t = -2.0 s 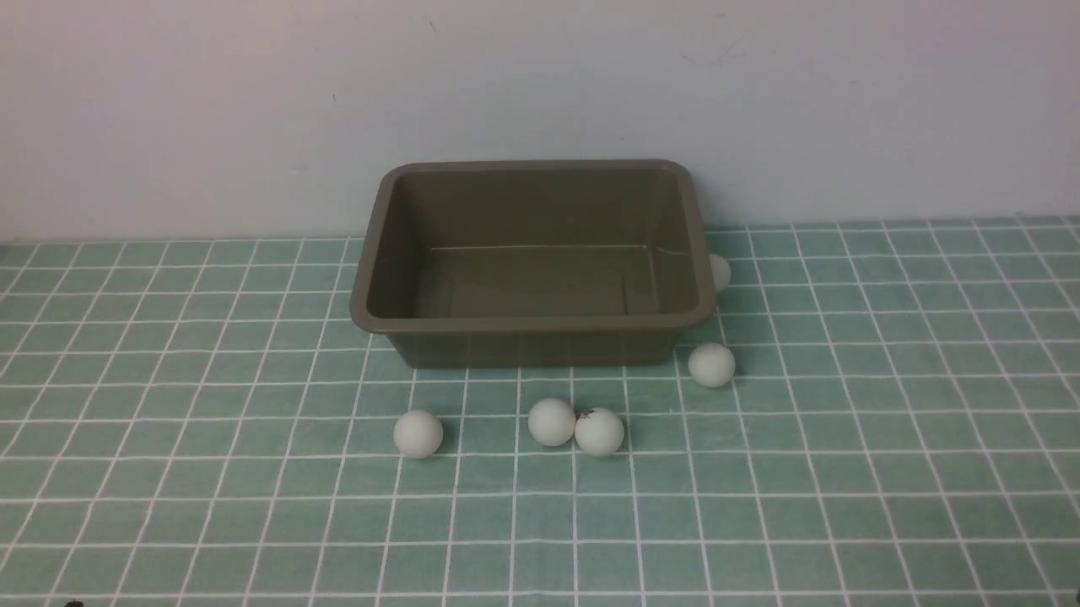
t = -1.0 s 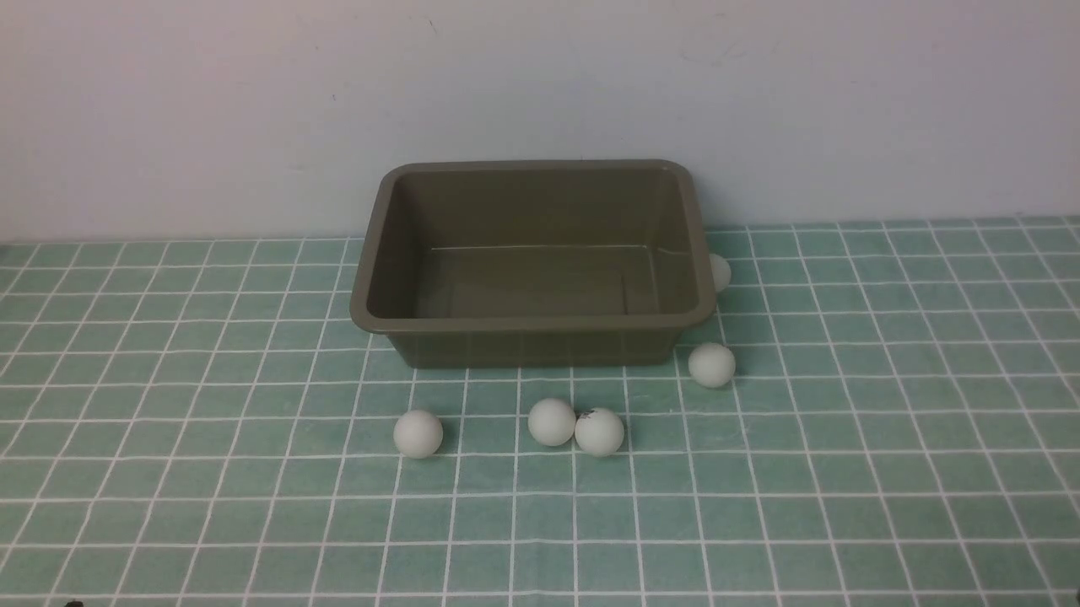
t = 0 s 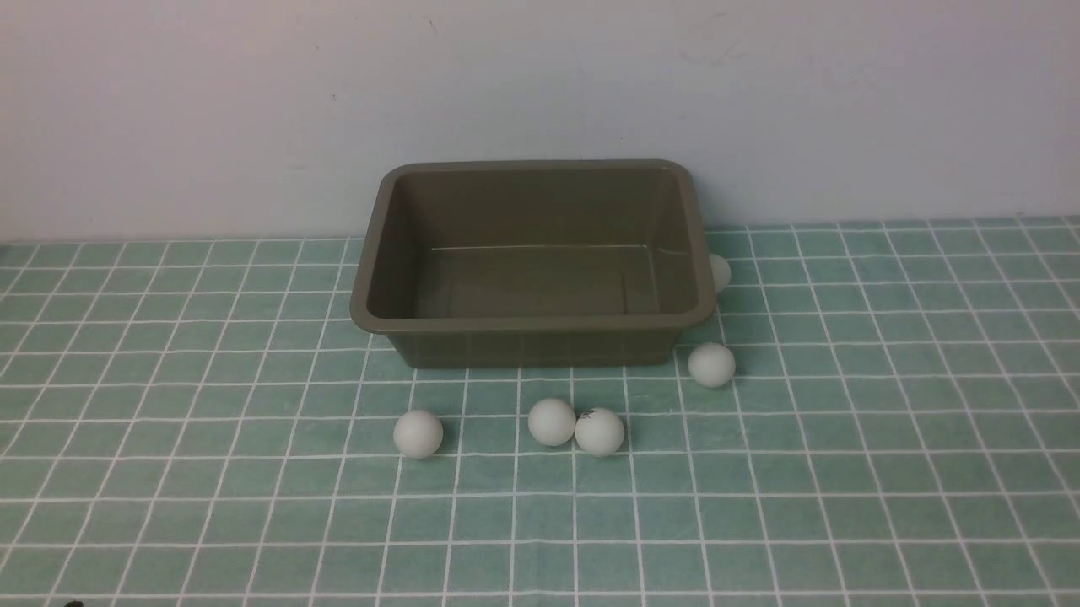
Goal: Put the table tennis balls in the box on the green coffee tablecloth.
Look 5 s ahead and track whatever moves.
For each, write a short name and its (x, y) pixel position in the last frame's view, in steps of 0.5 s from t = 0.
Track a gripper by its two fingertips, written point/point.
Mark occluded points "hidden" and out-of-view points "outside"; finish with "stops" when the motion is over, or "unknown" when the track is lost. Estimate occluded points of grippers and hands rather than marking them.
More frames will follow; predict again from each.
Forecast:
white table tennis ball: (418, 433) (418, 433) (418, 433) (418, 433) (418, 433) (418, 433) (418, 433) (418, 433) (423, 435) (437, 414) (446, 260)
robot's left gripper: outside outside (9, 585)/(85, 580) (28, 559)/(82, 541) (80, 526)/(154, 540) (223, 421)/(281, 443) (320, 391)/(373, 398) (375, 417)/(428, 428) (409, 417)/(456, 427) (447, 408)/(479, 416) (440, 213)/(474, 231)

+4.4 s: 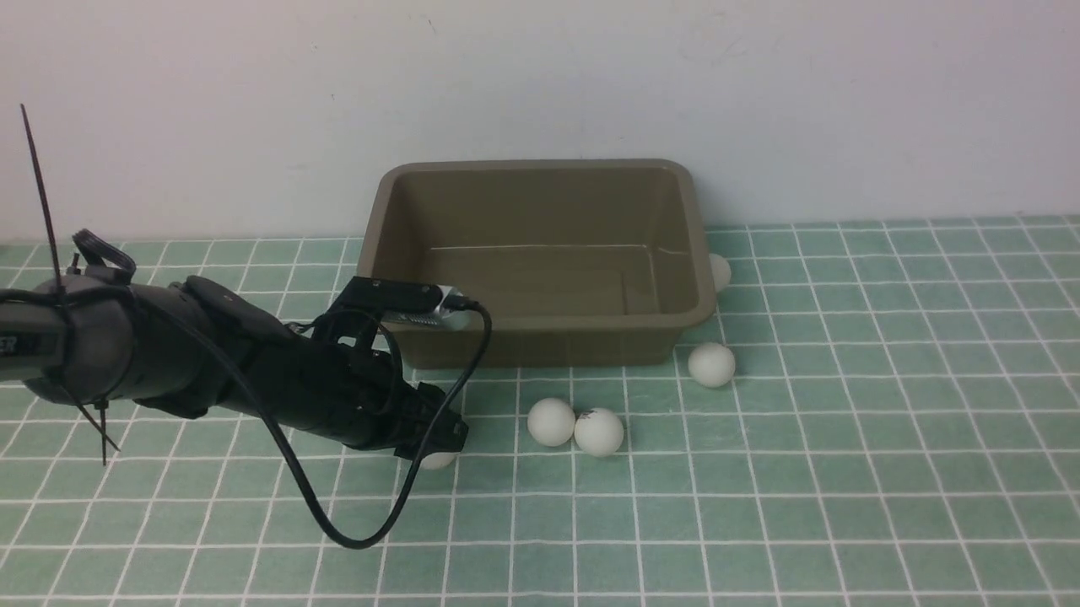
white table tennis ball: (435, 445) (444, 291) (443, 280) hidden hidden hidden hidden hidden hidden hidden hidden
robot's left gripper: (436, 428)/(468, 436) (440, 221)/(475, 239) (424, 223)/(467, 238) (525, 326)/(554, 344) (459, 417)/(471, 422) (493, 424)/(504, 426) (437, 505)/(450, 511) (448, 432)/(474, 439) (465, 404)/(506, 423) (389, 410)/(430, 433) (514, 389)/(553, 420)

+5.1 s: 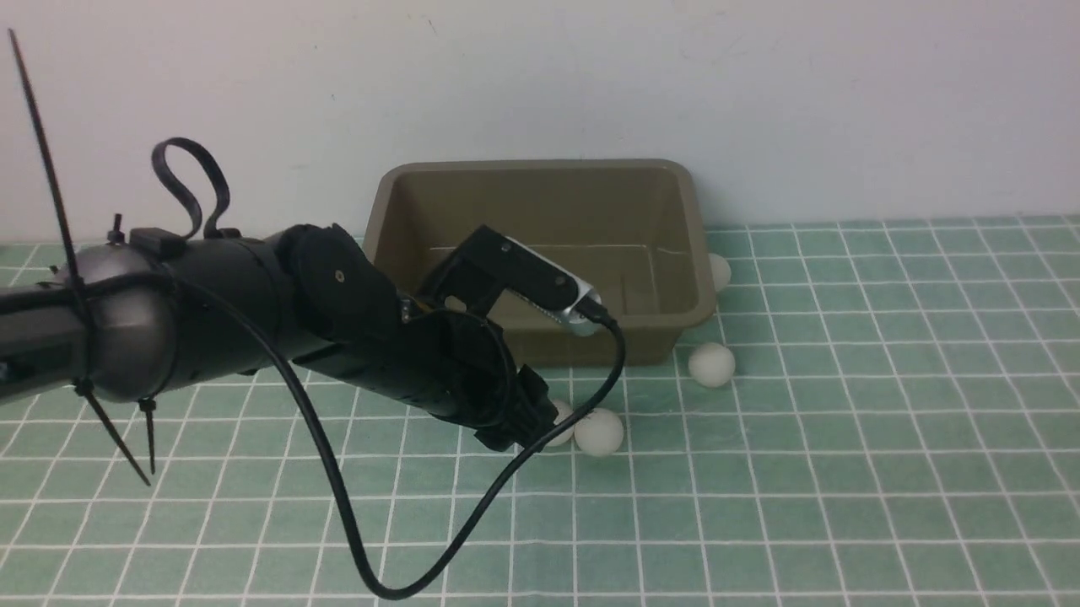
white table tennis ball: (552, 422) (552, 422) (552, 422) (568, 405) (612, 383) (628, 376) (609, 376) stops
white table tennis ball: (599, 432) (599, 432) (599, 432) (599, 432) (599, 432) (599, 432) hidden hidden (601, 432) (610, 394) (625, 330)
robot's left gripper: (513, 391)/(552, 421) (512, 409)/(552, 446) (520, 404)/(561, 446) (532, 412)/(551, 435) (558, 393)/(558, 393) (578, 401)/(613, 442) (606, 410)/(646, 454) (587, 412)/(627, 455) (586, 409)/(625, 453) (590, 429)/(615, 457) (649, 384)/(672, 419)

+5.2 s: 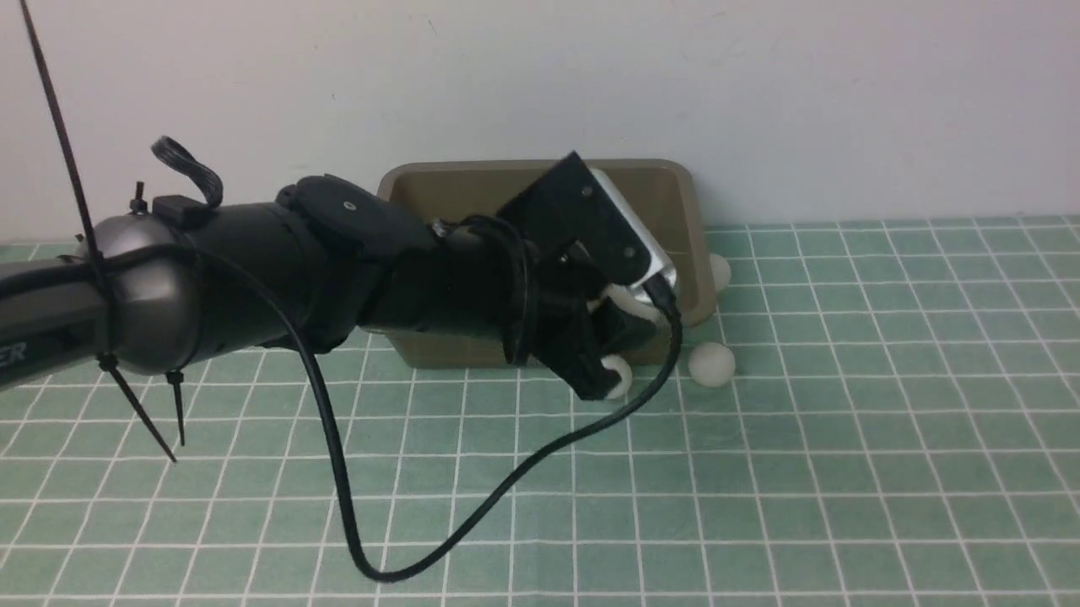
white table tennis ball: hidden hidden (476, 332) (559, 330) hidden hidden hidden hidden hidden hidden hidden
white table tennis ball: (631, 305) (471, 226) (638, 283) (638, 254) (638, 243) stops
robot's left gripper: (635, 318)/(660, 357) (458, 219)/(490, 253) (329, 91)/(404, 119) (338, 23)/(408, 37) (487, 392)/(532, 427) (275, 395)/(331, 425) (256, 351)/(317, 373) stops
robot's right gripper: outside outside outside outside outside outside (963, 342)/(1005, 324) (782, 322)/(811, 299) (734, 342)/(764, 319) (713, 356)/(742, 337) (675, 385)/(701, 365)

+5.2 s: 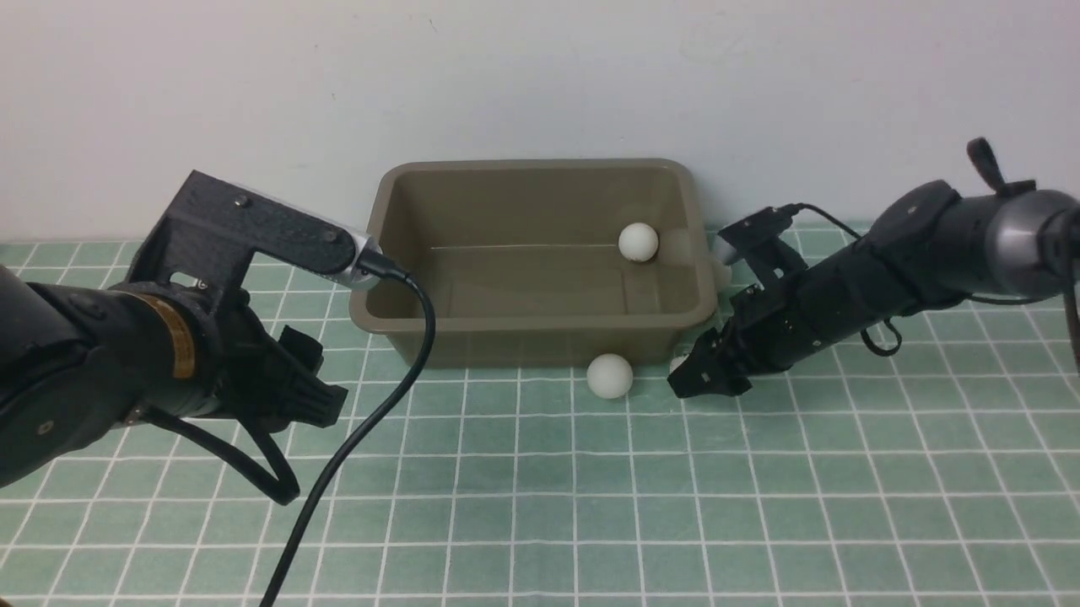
white table tennis ball: (692, 368) (732, 302) (683, 269) (557, 288) (463, 290) (437, 281) (439, 298) (437, 314) (438, 310) (439, 298) (440, 290)
robot's right gripper: (685, 382)/(708, 368) (764, 299)/(792, 280) (644, 266)/(667, 245) (623, 271)/(659, 241) (780, 226)/(808, 176) (737, 271)/(759, 224) (717, 279)/(738, 244) (707, 292)/(729, 258) (705, 284)/(725, 255) (683, 280)/(700, 255) (716, 266)/(734, 245)

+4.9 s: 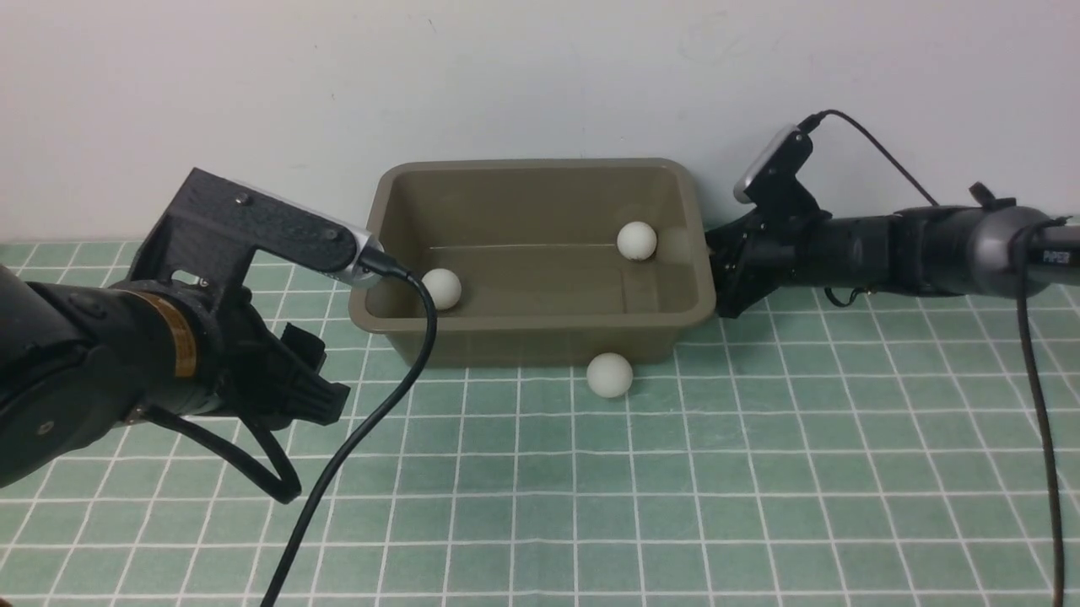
white table tennis ball: (440, 288) (439, 295) (439, 298) (437, 296) (432, 281) (437, 277) (437, 300) (435, 320) hidden hidden hidden
white table tennis ball: hidden (756, 238) (715, 210) (622, 211) (478, 302) hidden (500, 330) (487, 329) stops
robot's right gripper: (698, 269)/(717, 247) (755, 255)/(774, 237) (750, 194)/(767, 173) (641, 225)/(645, 216) (641, 194)/(662, 163) outside outside (757, 327)/(806, 311) (634, 379)/(680, 373) (594, 376)/(647, 373) (597, 373)/(650, 371)

